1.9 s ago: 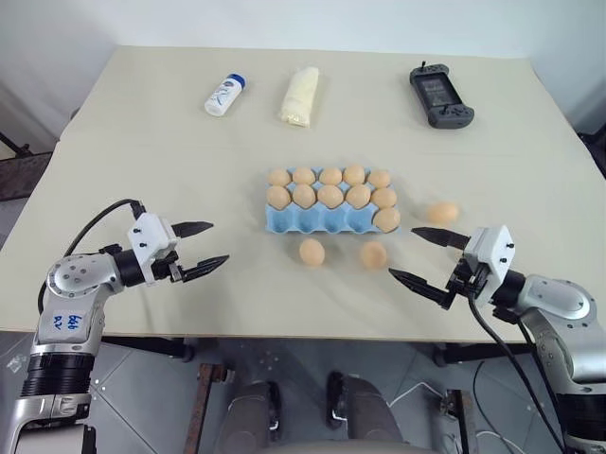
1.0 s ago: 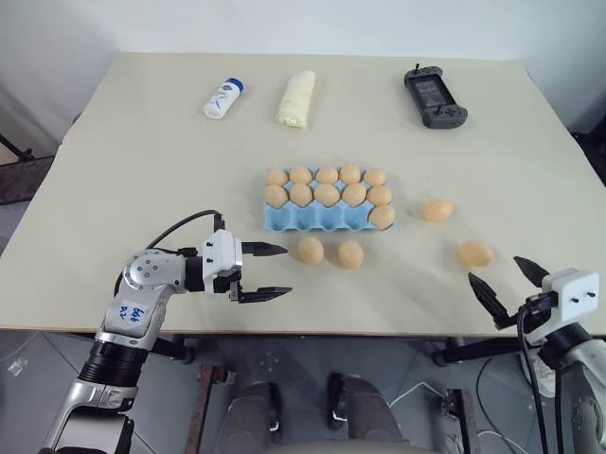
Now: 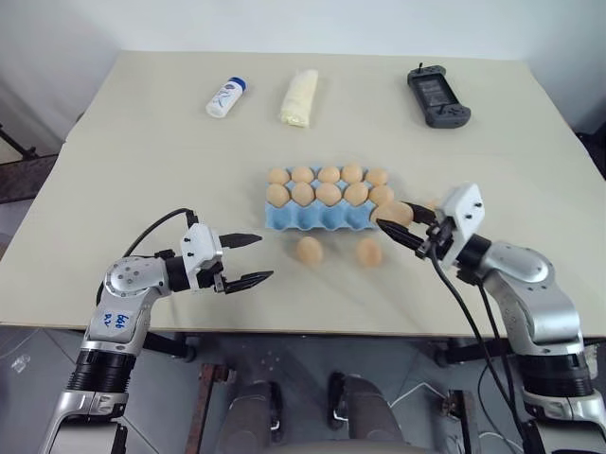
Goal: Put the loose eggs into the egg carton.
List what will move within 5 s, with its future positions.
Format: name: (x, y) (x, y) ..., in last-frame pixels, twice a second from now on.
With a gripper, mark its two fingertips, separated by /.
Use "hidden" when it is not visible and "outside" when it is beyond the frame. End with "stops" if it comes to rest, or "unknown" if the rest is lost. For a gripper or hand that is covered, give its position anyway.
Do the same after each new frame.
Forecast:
brown egg: (395, 215) (366, 213) (364, 216) (356, 215) (356, 214) (352, 213) hidden (353, 210) stops
brown egg: (438, 210) (442, 210) (444, 211) (437, 208) (437, 208) (422, 200) (345, 202) (326, 209) stops
brown egg: (368, 253) (371, 253) (373, 253) (367, 251) (368, 250) (364, 250) (362, 250) (364, 249) (369, 250) (366, 247) (357, 248)
left gripper: (262, 237)/(275, 271) (254, 239)/(267, 271) (264, 231)/(276, 263) (274, 218)/(288, 256) (276, 214)/(291, 255) (262, 212)/(281, 252) (250, 214)/(269, 251) (247, 219)/(267, 255) (263, 218)/(280, 255) (265, 219)/(280, 258) (259, 223)/(275, 263)
right gripper: (400, 201)/(375, 219) (385, 203)/(361, 223) (456, 224)/(420, 245) (476, 215)/(437, 234) (450, 196)/(415, 211) (421, 187)/(398, 201) (341, 188)/(324, 208) (329, 180)/(304, 211) (429, 227)/(402, 260) (426, 235)/(403, 269) (375, 233)/(358, 261)

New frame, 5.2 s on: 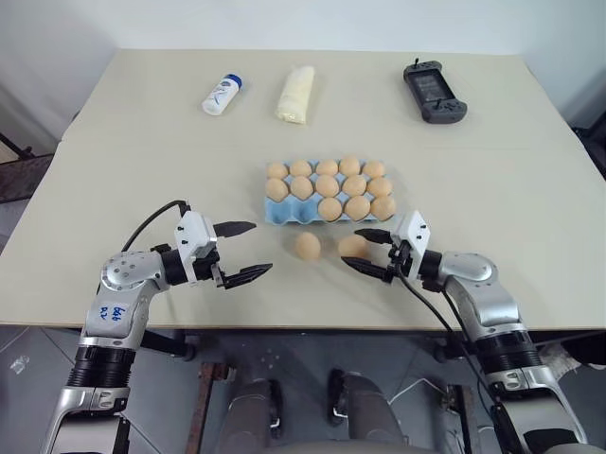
brown egg: (353, 248) (317, 212) (302, 211) (304, 212) (306, 211) (309, 211) (311, 210) (307, 210) (299, 210) (295, 210) hidden
brown egg: (307, 246) (303, 246) (303, 247) (310, 247) (319, 246) (336, 249) (375, 262) (377, 262) (360, 245) (295, 198) (266, 204)
left gripper: (257, 225)/(273, 265) (245, 228)/(264, 266) (241, 230)/(261, 267) (255, 233)/(276, 267) (283, 233)/(305, 265) (308, 231)/(332, 261) (310, 226)/(333, 256) (269, 236)/(285, 270) (248, 236)/(264, 270) (239, 233)/(257, 266) (236, 232)/(255, 264)
right gripper: (354, 232)/(340, 257) (320, 196)/(307, 222) (311, 182)/(294, 218) (343, 197)/(327, 238) (375, 222)/(359, 263) (401, 243)/(385, 284) (397, 247)/(381, 286) (379, 243)/(363, 274) (346, 230)/(336, 252) (282, 179)/(269, 202) (287, 186)/(271, 220)

